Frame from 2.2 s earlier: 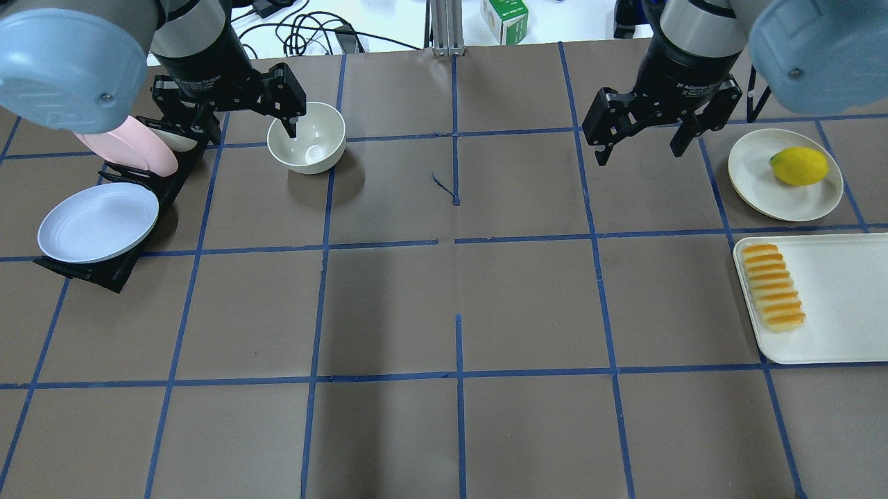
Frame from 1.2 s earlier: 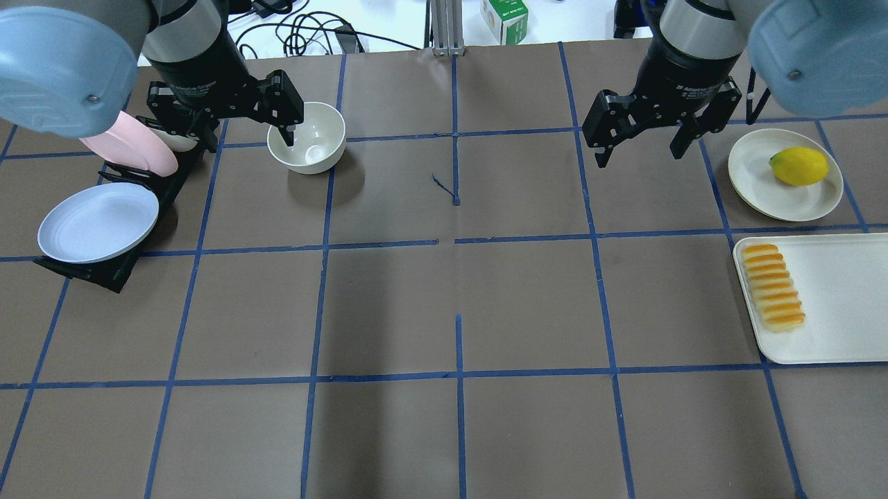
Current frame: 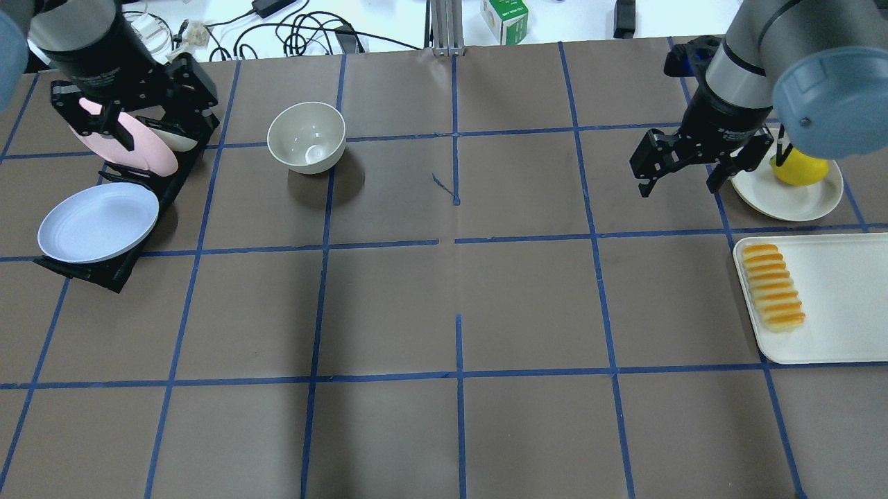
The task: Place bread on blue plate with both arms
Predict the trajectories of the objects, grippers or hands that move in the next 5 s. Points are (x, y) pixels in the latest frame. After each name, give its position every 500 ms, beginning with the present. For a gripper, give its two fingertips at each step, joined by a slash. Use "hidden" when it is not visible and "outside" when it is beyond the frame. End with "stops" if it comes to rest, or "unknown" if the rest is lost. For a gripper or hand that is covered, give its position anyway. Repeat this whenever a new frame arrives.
blue plate: (98, 222) (98, 222) (98, 222) (98, 222) (98, 222) (98, 222) (96, 222) (94, 223) (92, 224) (81, 230) (69, 235)
striped bread loaf: (773, 287) (773, 287) (773, 287) (773, 287) (773, 287) (773, 287) (773, 287) (773, 287) (774, 286) (781, 278) (789, 258)
robot's left gripper: (131, 145)/(202, 128) (7, 182)/(74, 148) outside/(42, 183) outside/(40, 208) outside/(43, 232) (5, 250)/(46, 224) (22, 254)/(49, 234) (41, 253)/(51, 245) (41, 249)/(41, 249) (23, 257)/(23, 257) (6, 254)/(6, 254)
robot's right gripper: (645, 192)/(708, 189) (667, 203)/(725, 203) (681, 196)/(738, 196) (716, 214)/(772, 215) (722, 246)/(776, 247) (749, 275)/(803, 274) (748, 290)/(800, 290) (747, 286)/(796, 286) (755, 287)/(782, 286) (769, 280)/(776, 280) (779, 262)/(787, 261)

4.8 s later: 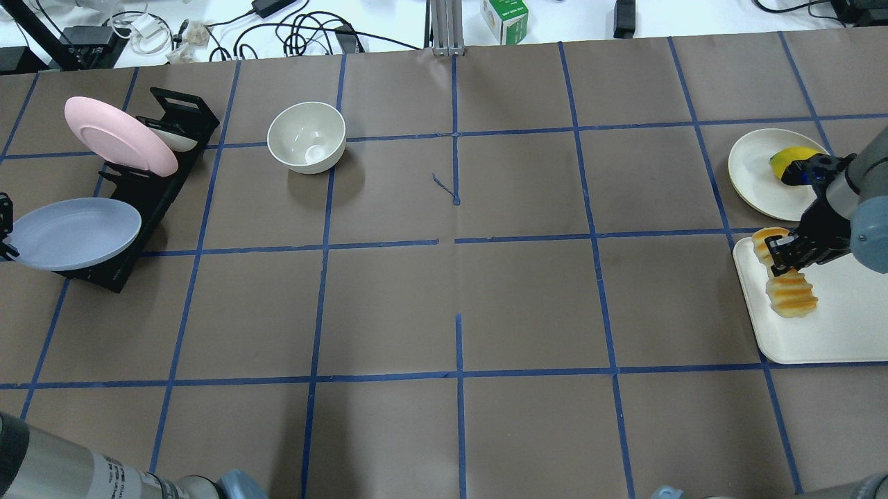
blue plate: (74, 233) (72, 237) (147, 220) (291, 191) (412, 205) (442, 229) stops
striped bread loaf: (785, 272) (792, 244) (791, 223) (767, 208) (730, 195) (692, 188) (636, 190) (571, 204) (497, 215) (448, 234) (448, 242)
robot's left gripper: (14, 255)/(14, 255) (0, 258)/(0, 258) (68, 234)/(68, 234) (234, 186)/(234, 186) (361, 213)/(361, 213) (393, 233)/(393, 233) (388, 232)/(401, 229) (343, 207)/(391, 200) (281, 179)/(343, 171) (246, 145)/(313, 140) (241, 143)/(310, 137)
robot's right gripper: (775, 273)/(782, 273) (783, 242)/(790, 242) (785, 222)/(792, 221) (759, 210)/(766, 210) (723, 197)/(730, 197) (683, 189)/(689, 188) (629, 186)/(636, 185) (568, 201)/(575, 201) (490, 207)/(497, 208) (438, 233)/(444, 234) (423, 233)/(453, 237)

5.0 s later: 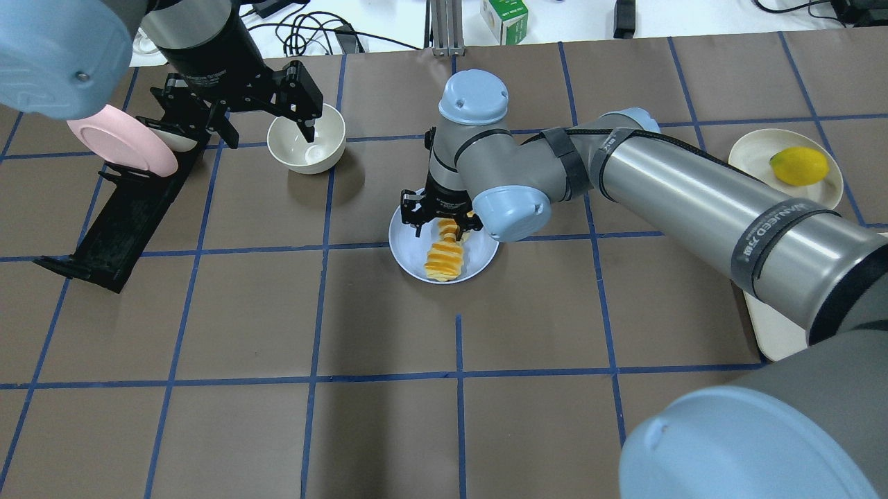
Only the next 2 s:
robot's left gripper: (241, 143)/(310, 137) (237, 143)/(306, 135) (233, 146)/(302, 138) (232, 148)/(302, 140) (224, 148)/(294, 142)
robot's right gripper: (421, 232)/(454, 236) (429, 199)/(479, 204) (510, 160)/(566, 159) (576, 160)/(643, 154) (587, 155)/(659, 148)

